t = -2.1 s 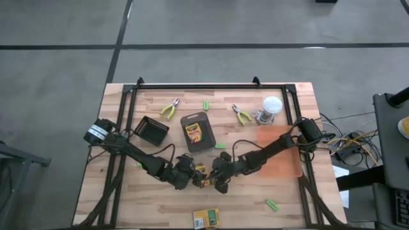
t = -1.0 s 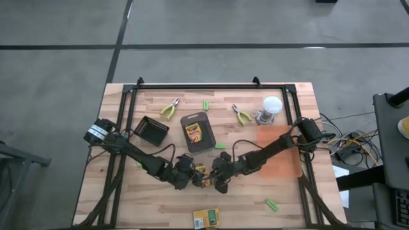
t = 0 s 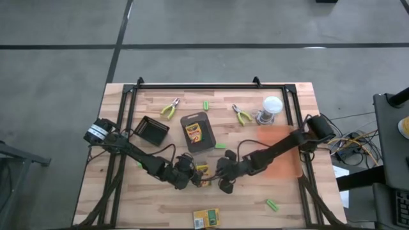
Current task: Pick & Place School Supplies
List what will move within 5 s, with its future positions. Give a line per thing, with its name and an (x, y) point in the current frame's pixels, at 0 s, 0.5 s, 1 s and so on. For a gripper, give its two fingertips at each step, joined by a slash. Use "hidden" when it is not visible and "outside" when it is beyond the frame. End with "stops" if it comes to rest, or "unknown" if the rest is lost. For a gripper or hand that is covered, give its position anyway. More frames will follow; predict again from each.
robot's left gripper: (201, 172)/(203, 173) (201, 172)/(203, 173) (203, 168)/(204, 170) (203, 168)/(204, 169) (198, 179)/(198, 181) (199, 174)/(200, 175) stops
robot's right gripper: (215, 175)/(216, 172) (220, 172)/(221, 170) (231, 163)/(232, 161) (232, 163)/(233, 161) (226, 168)/(227, 166) (215, 173)/(215, 170) stops

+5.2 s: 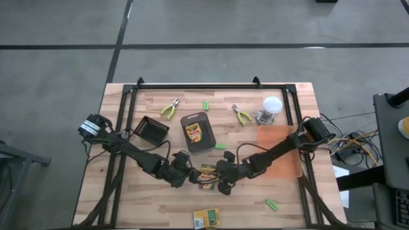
robot's right gripper: (213, 174)/(213, 172) (210, 177)/(210, 175) (214, 175)/(215, 173) (216, 175)/(216, 173) (216, 175)/(217, 173) (216, 177)/(216, 175) (216, 177)/(216, 174) (217, 183)/(217, 180) stops

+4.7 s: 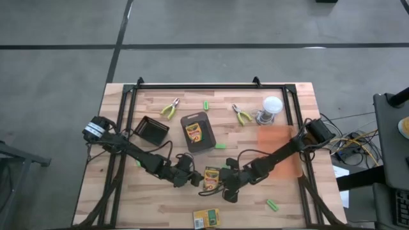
yellow crayon box: (212, 179) (210, 180) (210, 180) (219, 179) (223, 179) (222, 179) (220, 179) (216, 179) (212, 178) stops
robot's left gripper: (199, 175)/(204, 177) (199, 175)/(204, 177) (200, 175)/(205, 177) (200, 175)/(205, 177) (202, 175)/(207, 177) (203, 175)/(207, 177) (203, 175)/(208, 177) (203, 174)/(208, 176) (203, 174)/(208, 176) (204, 173)/(209, 175) (207, 173)/(212, 176)

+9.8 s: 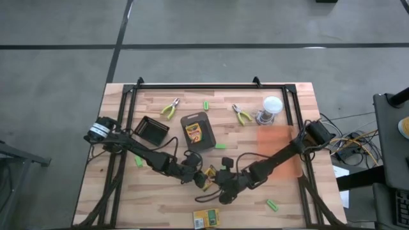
yellow crayon box: (208, 178) (210, 176) (205, 156) (198, 135) (196, 129) (196, 131) (197, 132) (199, 134) (202, 139) stops
robot's left gripper: (206, 175)/(208, 176) (208, 174)/(209, 175) (205, 156)/(206, 157) (193, 127)/(194, 127) (195, 122)/(196, 122) (195, 129)/(196, 130) (195, 129)/(197, 130) (200, 124)/(203, 126) (206, 120)/(209, 122) (204, 148)/(206, 152) (189, 169)/(190, 174)
robot's right gripper: (212, 181)/(212, 179) (212, 182)/(213, 179) (213, 183)/(213, 180) (212, 183)/(213, 180) (213, 183)/(213, 180) (213, 183)/(213, 180) (213, 183)/(213, 180) (213, 183)/(213, 180) (213, 183)/(213, 180) (220, 206)/(219, 204) (218, 219)/(217, 217)

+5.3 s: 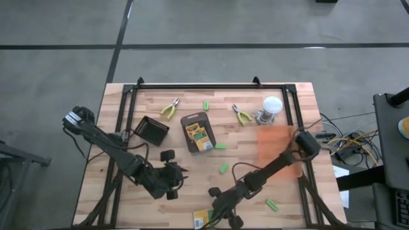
yellow crayon box: (206, 218) (206, 218) (203, 205) (203, 184) (205, 181) (205, 181) (205, 181) (207, 187) (209, 195) (210, 200) (211, 195)
robot's right gripper: (213, 222)/(212, 219) (212, 220)/(211, 218) (209, 202)/(208, 200) (208, 182)/(208, 180) (209, 184)/(209, 182) (197, 182)/(197, 179) (199, 179)/(199, 177) (201, 182)/(201, 179) (205, 195)/(204, 192) (210, 202)/(208, 200) (211, 201)/(210, 199)

